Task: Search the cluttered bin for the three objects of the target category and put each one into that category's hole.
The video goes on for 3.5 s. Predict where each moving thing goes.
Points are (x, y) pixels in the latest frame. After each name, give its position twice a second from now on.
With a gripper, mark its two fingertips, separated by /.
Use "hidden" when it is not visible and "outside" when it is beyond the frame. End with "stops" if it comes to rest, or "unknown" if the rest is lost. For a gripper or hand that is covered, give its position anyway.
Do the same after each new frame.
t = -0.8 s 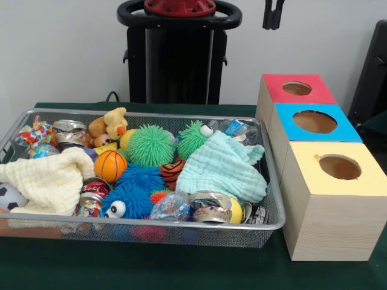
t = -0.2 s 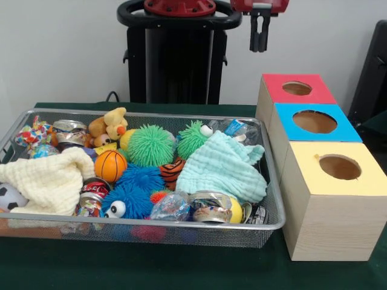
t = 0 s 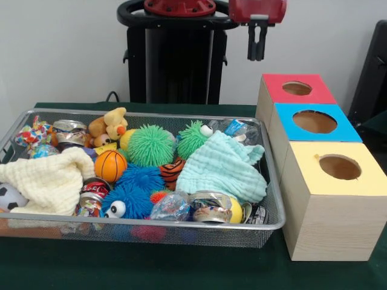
gripper: (252, 61)/(252, 61) (228, 81)/(228, 81) (215, 82)/(215, 82) (219, 73)/(219, 73) (220, 83)/(220, 83) (215, 101)/(215, 101) (207, 111)/(207, 111) (198, 112)/(198, 112)

